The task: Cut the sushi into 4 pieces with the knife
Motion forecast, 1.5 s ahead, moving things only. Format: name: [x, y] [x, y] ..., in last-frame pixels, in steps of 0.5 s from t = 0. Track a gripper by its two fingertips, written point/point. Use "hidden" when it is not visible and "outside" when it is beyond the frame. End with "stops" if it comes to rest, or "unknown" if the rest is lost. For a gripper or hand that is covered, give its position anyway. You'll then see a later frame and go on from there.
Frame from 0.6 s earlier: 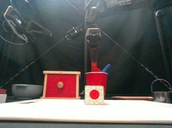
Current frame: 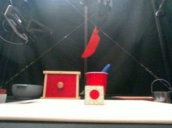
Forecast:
red plastic knife: [93, 41] [91, 30] [89, 27] [89, 33]
robot's left gripper: [47, 31]/[47, 31] [46, 26]/[46, 26] [47, 23]/[47, 22] [56, 32]/[52, 21]
robot's right gripper: [97, 26]/[97, 26] [103, 16]/[103, 17] [107, 17]/[107, 17] [108, 27]/[108, 28]

